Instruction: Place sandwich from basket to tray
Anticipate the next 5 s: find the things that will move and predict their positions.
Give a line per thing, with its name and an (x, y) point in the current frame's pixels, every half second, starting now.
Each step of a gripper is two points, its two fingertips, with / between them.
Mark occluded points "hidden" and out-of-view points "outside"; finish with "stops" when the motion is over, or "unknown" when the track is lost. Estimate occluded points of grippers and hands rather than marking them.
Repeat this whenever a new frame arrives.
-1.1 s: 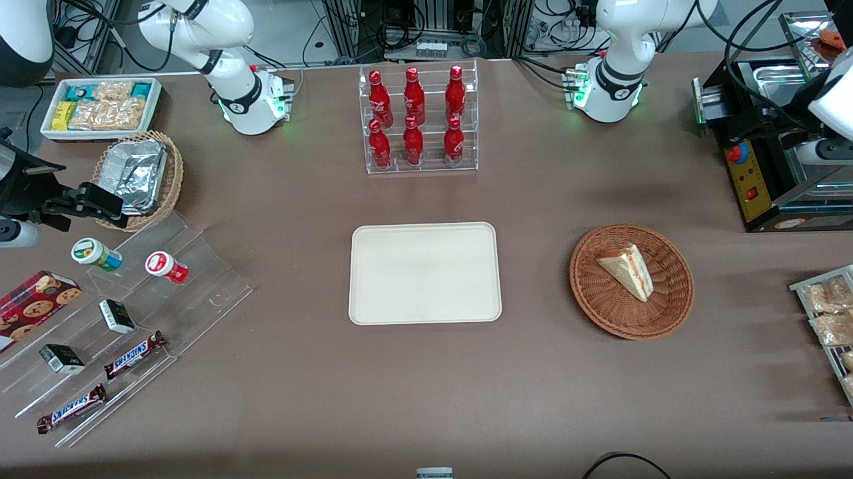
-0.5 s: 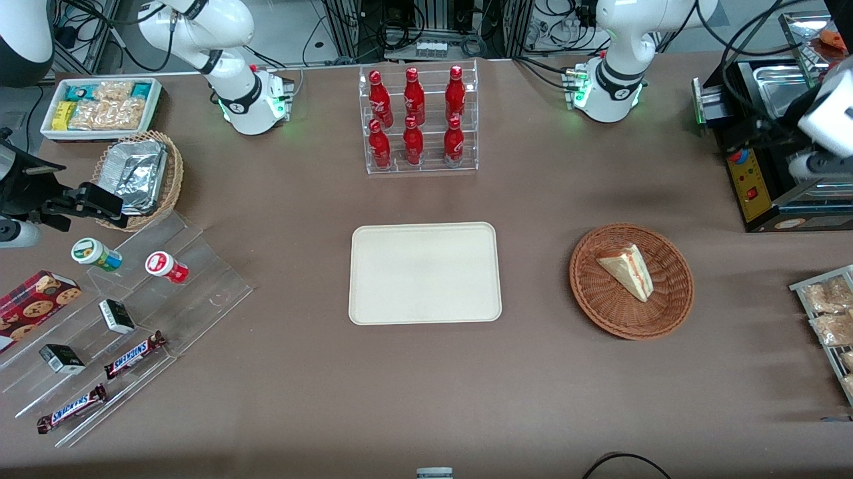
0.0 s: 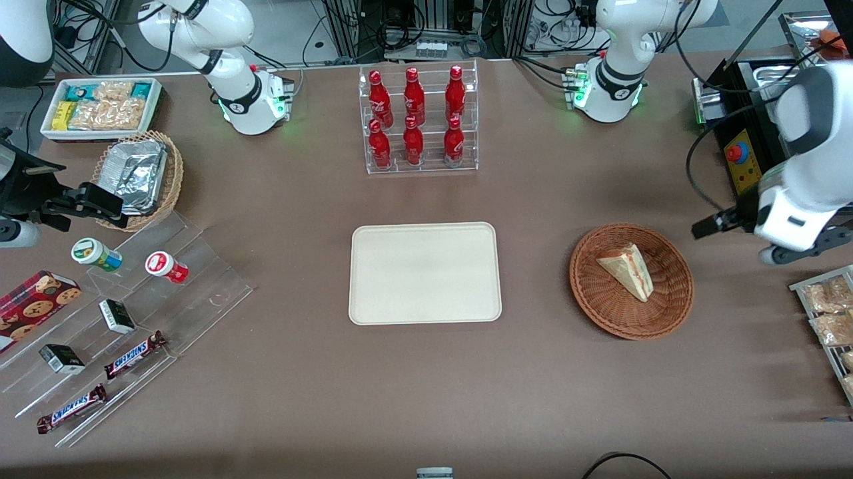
triangular sandwich: (628, 271) (628, 271) (628, 271) (628, 271) (628, 271) (628, 271) (628, 269) (617, 261) (566, 250) (499, 245) (471, 258)
gripper: (696, 234)/(738, 220) (666, 267)/(692, 243) (624, 283)/(645, 257) (620, 279)/(640, 253) (618, 279)/(637, 253) (620, 275)/(631, 260) (624, 270)/(626, 267) (621, 264)/(624, 262) (560, 242)/(563, 239) (464, 232)/(467, 230) (419, 271)/(422, 271)

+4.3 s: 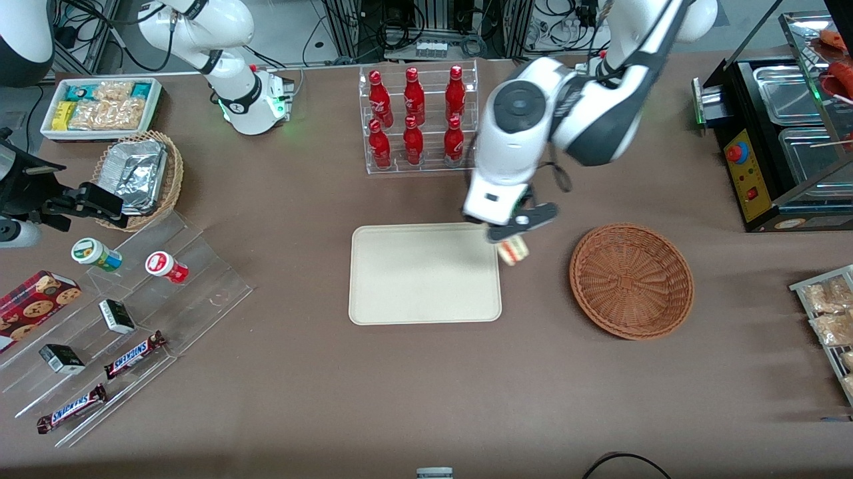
triangular sandwich: (508, 241) (480, 254) (452, 267) (425, 279) (423, 274) stops
gripper: (490, 224)/(494, 222) (425, 263)/(428, 263) (414, 268)/(418, 268) (415, 267)/(418, 267) (410, 261)/(413, 261) (401, 261)/(419, 262) (393, 258)/(426, 259) (436, 243)/(478, 239) (565, 229)/(611, 215) (687, 211)/(737, 205) (738, 194)/(789, 196)

